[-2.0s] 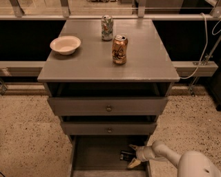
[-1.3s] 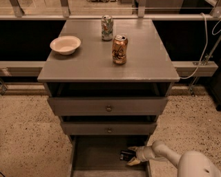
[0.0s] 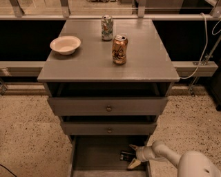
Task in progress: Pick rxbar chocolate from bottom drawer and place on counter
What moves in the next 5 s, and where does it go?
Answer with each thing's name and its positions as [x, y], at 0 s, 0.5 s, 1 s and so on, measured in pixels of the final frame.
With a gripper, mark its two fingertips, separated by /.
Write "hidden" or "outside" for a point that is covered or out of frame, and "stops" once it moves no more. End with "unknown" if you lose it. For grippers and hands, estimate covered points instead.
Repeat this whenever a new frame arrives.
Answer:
black rxbar chocolate bar: [128, 156] [128, 156] [128, 156] [128, 156] [128, 156] [128, 156] [128, 156] [128, 156] [127, 159] stops
robot gripper: [129, 145]/[128, 168] [129, 145]/[128, 168] [129, 145]/[128, 168] [129, 144]/[128, 168] [126, 143]/[127, 168] [125, 142]/[127, 168] [126, 145]/[127, 170] [127, 148]/[127, 171] [126, 153]/[126, 168] stops

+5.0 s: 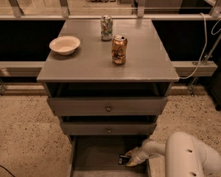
black rxbar chocolate bar: [127, 160] [126, 160] [126, 161] [126, 163] [127, 161] [150, 155] [156, 157] [146, 156] [125, 142] [117, 124] [123, 110]
robot gripper: [126, 155]/[126, 165] [124, 155]/[125, 165] [124, 155]/[126, 167] [123, 156]/[126, 168] [123, 154]/[127, 167] [149, 147]/[153, 162] [154, 147]/[160, 164] [143, 147]/[148, 162] [119, 134]/[125, 148] [111, 116]/[117, 130] [118, 102]/[123, 117]

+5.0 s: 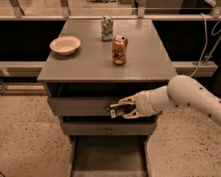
black rxbar chocolate bar: [123, 110] [125, 110] [128, 110] [133, 107] [143, 99] [145, 80] [143, 72] [139, 71] [139, 71] [140, 72] [141, 72]
robot gripper: [118, 102]/[123, 117] [121, 102]/[125, 117] [123, 102]/[127, 117] [127, 98]/[131, 114] [135, 88]/[139, 107] [141, 70]/[144, 89] [140, 63]/[142, 79] [136, 63]/[137, 76] [137, 63]/[137, 76] [140, 59]/[140, 79] [144, 47]/[146, 89]

